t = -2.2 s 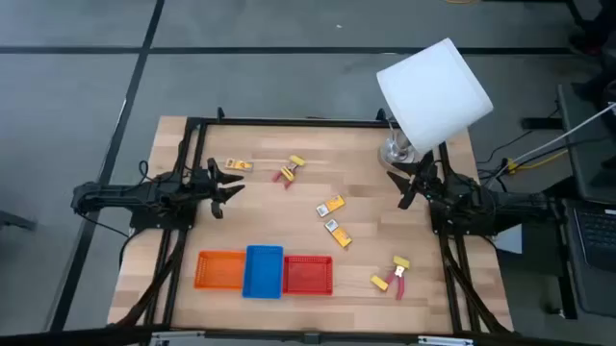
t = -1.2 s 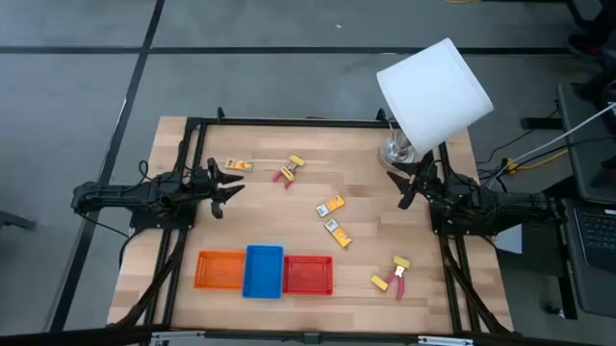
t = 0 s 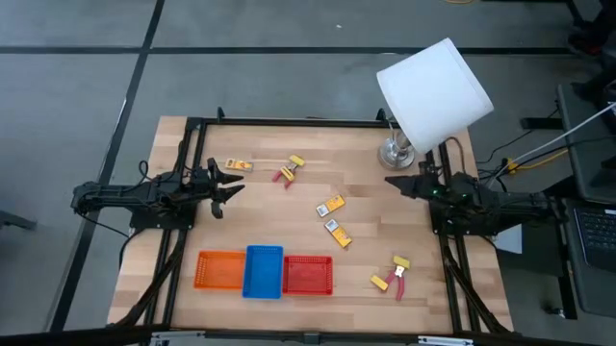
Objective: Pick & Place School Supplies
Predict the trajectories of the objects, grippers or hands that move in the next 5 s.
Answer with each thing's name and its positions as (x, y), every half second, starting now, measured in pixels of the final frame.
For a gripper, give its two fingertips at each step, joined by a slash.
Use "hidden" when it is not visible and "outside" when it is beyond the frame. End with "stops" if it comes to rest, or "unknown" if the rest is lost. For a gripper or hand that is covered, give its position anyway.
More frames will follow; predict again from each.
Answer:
robot's left gripper: (245, 179)/(245, 185) (236, 162)/(236, 166) (206, 141)/(204, 147) (232, 136)/(234, 145) (230, 123)/(233, 137) (240, 122)/(240, 137) (255, 129)/(254, 143) (241, 161)/(237, 173) (246, 159)/(244, 171) (248, 160)/(247, 172) (245, 167)/(243, 177)
robot's right gripper: (388, 178)/(386, 178) (434, 164)/(424, 159) (451, 158)/(441, 149) (428, 172)/(419, 162) (380, 252)/(377, 243) (393, 295)/(396, 286) (385, 235)/(390, 231) (383, 226)/(389, 222) (386, 230)/(391, 227) (385, 234)/(391, 231) (387, 239)/(392, 236)

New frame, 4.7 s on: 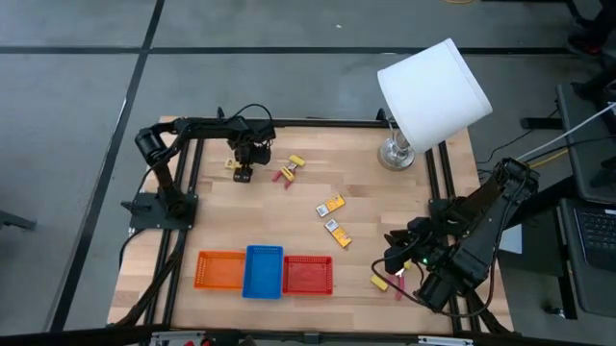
yellow and white printed pack: (239, 165) (236, 166) (230, 191) (226, 210) hidden hidden hidden (226, 266) stops
robot's left gripper: (248, 164)/(246, 175) (246, 168)/(245, 176) (249, 183)/(249, 189) (234, 215)/(236, 221) (225, 256)/(227, 264) (234, 257)/(234, 265) (235, 254)/(235, 266) (277, 222)/(278, 234) (315, 200)/(316, 212) (323, 204)/(327, 215) (320, 204)/(325, 215)

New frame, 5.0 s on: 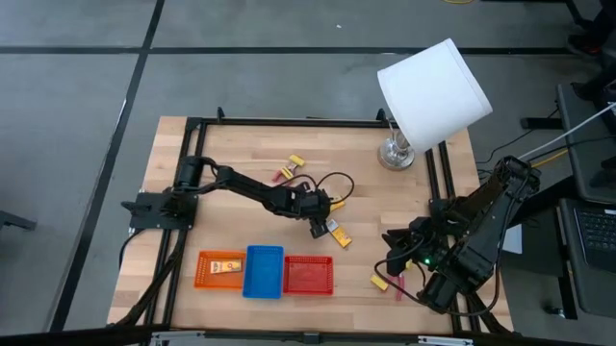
yellow box with white label: (331, 206) (331, 199) (313, 194) (261, 221) (228, 252) (225, 261) (224, 269) stops
robot's left gripper: (320, 204)/(325, 215) (322, 201)/(326, 208) (305, 194)/(308, 202) (242, 222)/(246, 229) (213, 253)/(215, 261) (212, 265)/(215, 274) (212, 252)/(215, 263) (239, 231)/(241, 245) (290, 209)/(286, 220) (317, 211)/(310, 220) (331, 219)/(322, 230)
robot's right gripper: (383, 235)/(388, 231) (383, 235)/(388, 231) (383, 232)/(387, 229) (381, 227)/(385, 224) (380, 225)/(384, 222) (379, 223)/(383, 221) (377, 225)/(382, 223) (375, 222)/(380, 219) (379, 224)/(383, 221) (377, 235)/(383, 231) (376, 236)/(381, 233)

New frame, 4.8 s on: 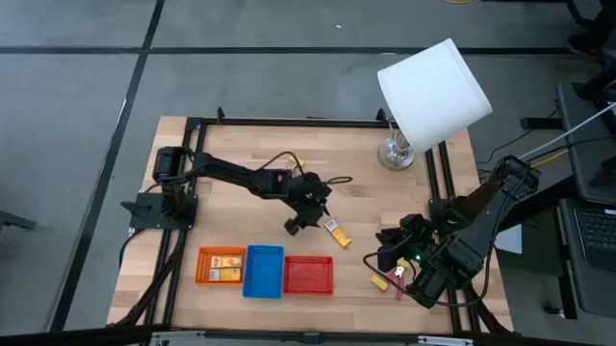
yellow box with white label: (338, 234) (338, 234) (338, 234) (338, 234) (338, 231) (333, 220) (307, 208) (270, 219) (247, 234) (228, 249) (223, 261)
robot's left gripper: (329, 216)/(321, 226) (335, 222)/(326, 233) (339, 223)/(330, 234) (334, 225)/(326, 235) (334, 223)/(330, 231) (335, 210)/(332, 218) (301, 203)/(299, 210) (255, 206)/(256, 213) (230, 226)/(230, 234) (217, 247)/(218, 255) (214, 261)/(215, 269)

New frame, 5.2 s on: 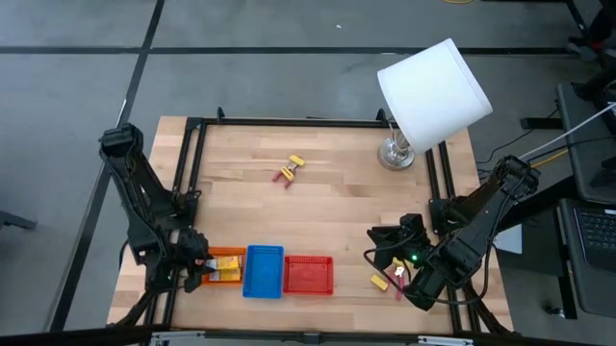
robot's left gripper: (215, 260)/(216, 269) (217, 254)/(219, 266) (230, 248)/(230, 262) (268, 209)/(274, 215) (275, 168)/(282, 167) (287, 155)/(290, 163) (292, 159)/(287, 168) (290, 168)/(284, 175) stops
robot's right gripper: (368, 231)/(372, 228) (366, 234)/(370, 231) (363, 232)/(368, 229) (363, 230)/(367, 227) (364, 221)/(369, 218) (371, 208)/(376, 204) (373, 207)/(377, 204) (372, 208)/(377, 204) (374, 213)/(378, 210) stops

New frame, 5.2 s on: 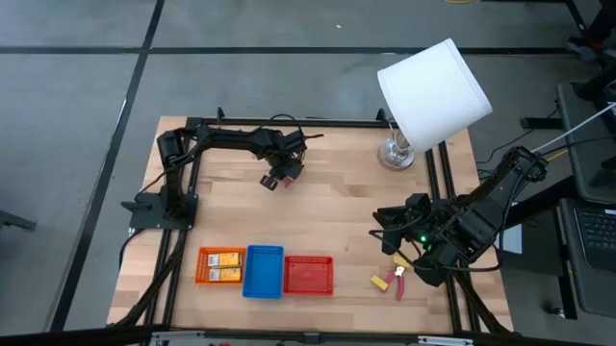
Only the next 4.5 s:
small yellow eraser: hidden (297, 167) (297, 221) (304, 249) (307, 268) (301, 279) (297, 284) stops
robot's left gripper: (288, 172)/(286, 175) (289, 172)/(288, 175) (297, 222)/(297, 226) (305, 248)/(305, 252) (305, 268)/(305, 272) (304, 265)/(304, 273) (304, 223)/(305, 233) (295, 157)/(296, 166) stops
robot's right gripper: (374, 214)/(378, 210) (374, 212)/(378, 209) (375, 215)/(379, 212) (373, 221)/(377, 218) (367, 229)/(371, 226) (368, 231)/(371, 228) (368, 228)/(371, 225) (369, 221)/(372, 218) stops

